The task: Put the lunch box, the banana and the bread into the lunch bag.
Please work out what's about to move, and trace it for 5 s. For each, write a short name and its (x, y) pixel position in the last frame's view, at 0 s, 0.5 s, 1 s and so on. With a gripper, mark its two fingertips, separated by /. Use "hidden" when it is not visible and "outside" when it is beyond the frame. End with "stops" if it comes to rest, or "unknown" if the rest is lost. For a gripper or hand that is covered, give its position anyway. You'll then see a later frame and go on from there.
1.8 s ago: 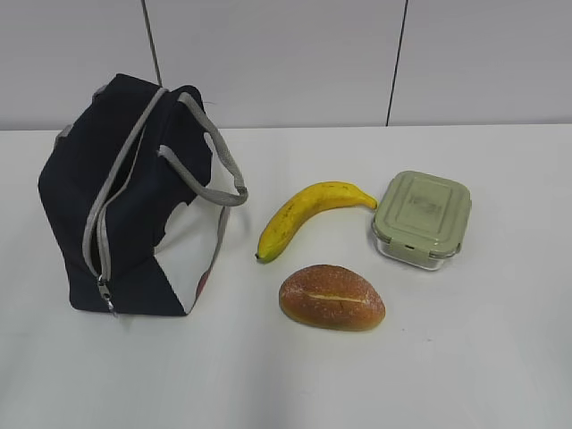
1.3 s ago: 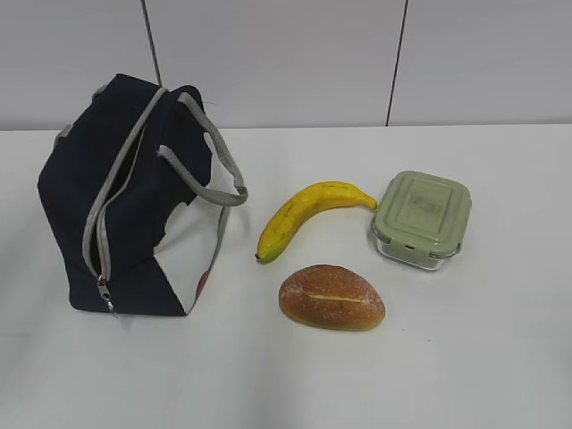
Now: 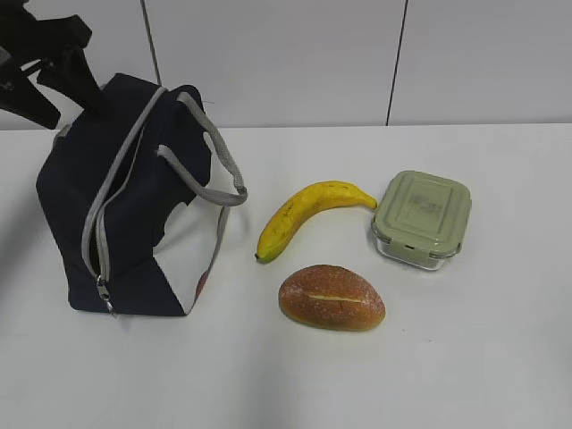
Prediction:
robot's left gripper: (65, 120)/(101, 110) (91, 125)/(99, 123) (108, 117)/(108, 117) stops
robot's right gripper: outside outside outside outside outside outside outside (508, 188)/(552, 208) (460, 207)/(495, 227) (478, 208)/(506, 232) (455, 220)/(480, 248)

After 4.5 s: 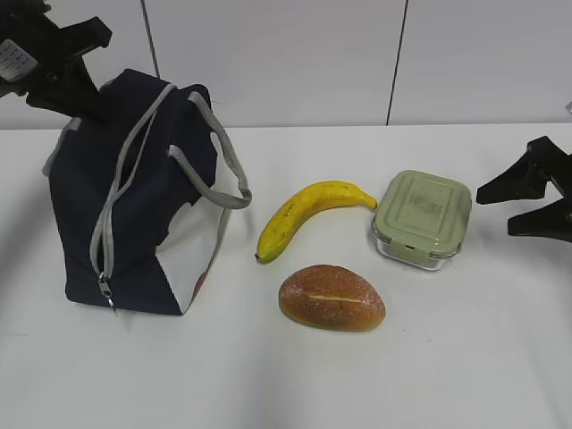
navy and white lunch bag: (141, 195) (141, 195) (141, 195) (140, 196) (140, 196) (140, 196) (143, 195) (149, 193) (152, 192) (152, 192) (161, 193)
lunch box with green lid: (422, 220) (420, 219) (417, 219) (414, 218) (409, 218) (404, 221) (408, 208) (419, 145) (330, 83) (207, 73) (221, 140)
robot's left gripper: (108, 119)/(108, 119) (108, 119)/(108, 119) (108, 119)/(108, 119) (108, 121)/(108, 121) (108, 121)/(108, 121) (108, 121)/(108, 121) (110, 120)/(110, 120) (123, 113)/(123, 113) (127, 110)/(127, 110) stops
robot's right gripper: (477, 207)/(506, 232) (454, 220)/(479, 249) (435, 215)/(455, 242) (426, 213)/(447, 239) (422, 222)/(439, 246) (419, 224)/(431, 244) (422, 216)/(434, 234) (437, 150)/(449, 171) (348, 77)/(364, 103) (230, 53)/(254, 82) (233, 139)/(260, 156)

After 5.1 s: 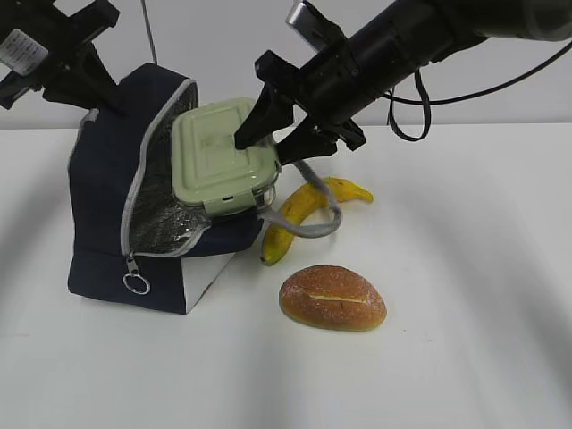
lunch box with green lid: (225, 157) (197, 166) (175, 177) (163, 191) (159, 199) (155, 201) stops
robot's left gripper: (127, 111)/(127, 111) (127, 111)/(127, 111) (126, 112)/(126, 112) (129, 121)/(129, 121) stops
robot's right gripper: (239, 145)/(266, 159) (199, 149)/(230, 158) (170, 174)/(201, 184) (150, 172)/(182, 185) (150, 174)/(191, 187) (183, 105)/(224, 114) (231, 55)/(271, 55) (321, 154)/(358, 139) (333, 221)/(367, 205) (298, 184)/(335, 193) (282, 190)/(313, 210)

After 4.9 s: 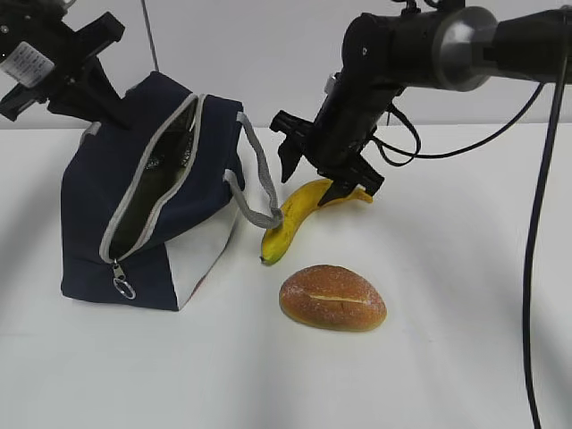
navy and white lunch bag: (153, 195) (153, 195) (151, 196) (151, 196) (159, 192) (165, 189) stops
lunch box with green lid: (155, 201) (155, 201) (154, 201) (154, 201) (162, 200) stops
yellow banana: (309, 213) (309, 213) (304, 212) (358, 140) (313, 97) (239, 103) (198, 147) (175, 207) stops
robot's left gripper: (131, 124)/(131, 124) (131, 125)/(131, 125) (132, 127)/(132, 127) (132, 126)/(132, 126) (141, 116)/(141, 116) (149, 107)/(149, 107) (149, 108)/(149, 108) (138, 107)/(138, 107) stops
robot's right gripper: (285, 183)/(318, 202) (276, 198)/(305, 219) (273, 211)/(291, 224) (327, 153)/(349, 158) (290, 98)/(313, 103) (189, 90)/(218, 96) (155, 141)/(188, 149) (147, 149)/(197, 158) (188, 86)/(242, 87) (310, 192)/(350, 164) (347, 296)/(366, 251)

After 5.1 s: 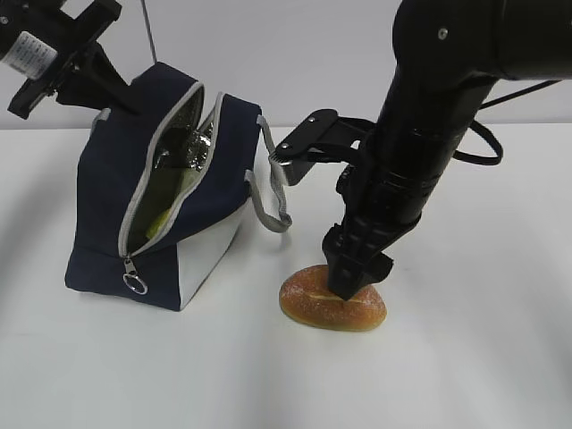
navy and white lunch bag: (164, 189) (164, 189) (164, 189) (164, 189) (165, 189) (166, 189) (167, 189) (167, 189) (167, 189) (168, 189) (224, 176)
brown bread roll: (332, 298) (331, 296) (341, 301) (304, 164) (195, 76) (194, 139) (197, 158) (196, 167) (196, 167) (197, 167) hidden
robot's left gripper: (141, 111)/(141, 111) (141, 112)/(141, 112) (141, 112)/(141, 112) (141, 111)/(141, 111) (144, 109)/(144, 109) (142, 108)/(142, 108) (143, 107)/(143, 107) (143, 107)/(143, 107) (143, 107)/(143, 107) (143, 107)/(143, 107) (187, 96)/(187, 96)
robot's right gripper: (342, 293)/(359, 247) (329, 316)/(341, 279) (344, 305)/(351, 279) (320, 168)/(333, 144) (200, 78)/(227, 72) (188, 165)/(224, 161) (161, 142)/(210, 139) (239, 106)/(268, 111) (250, 150)/(275, 157) (243, 163)/(246, 164) (253, 114)/(254, 115)

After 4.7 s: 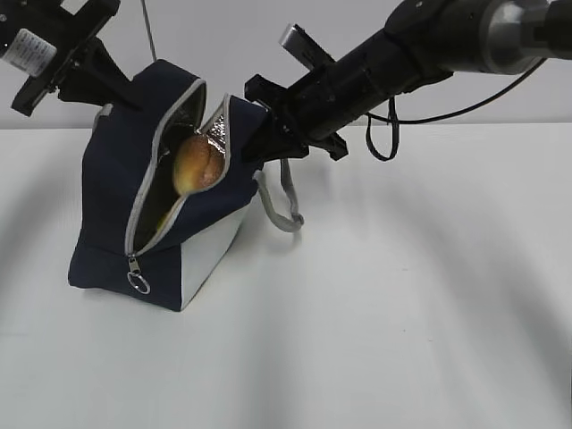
navy and white lunch bag: (168, 189) (255, 168) (277, 166) (278, 179) (272, 183) (277, 183) stops
yellow banana: (180, 208) hidden (286, 156) (285, 165) (279, 170) hidden hidden hidden hidden hidden hidden
brown bread roll: (198, 167) hidden (290, 154) (287, 154) (280, 157) (285, 155) stops
robot's left gripper: (144, 106)/(144, 106) (222, 86)/(222, 86) (251, 86)/(251, 86) (252, 120)/(252, 120) (222, 132)/(232, 121) (129, 77)/(157, 58) (38, 72)/(72, 54) (20, 131)/(56, 116) (22, 129)/(58, 114) stops
robot's right gripper: (244, 159)/(245, 160) (278, 97)/(279, 97) (326, 100)/(326, 100) (321, 122)/(322, 122) (310, 88)/(341, 90) (313, 60)/(356, 45) (327, 132)/(369, 97) (331, 266)/(368, 225) (325, 224)/(369, 182) (301, 297)/(344, 261) (273, 319)/(314, 283)

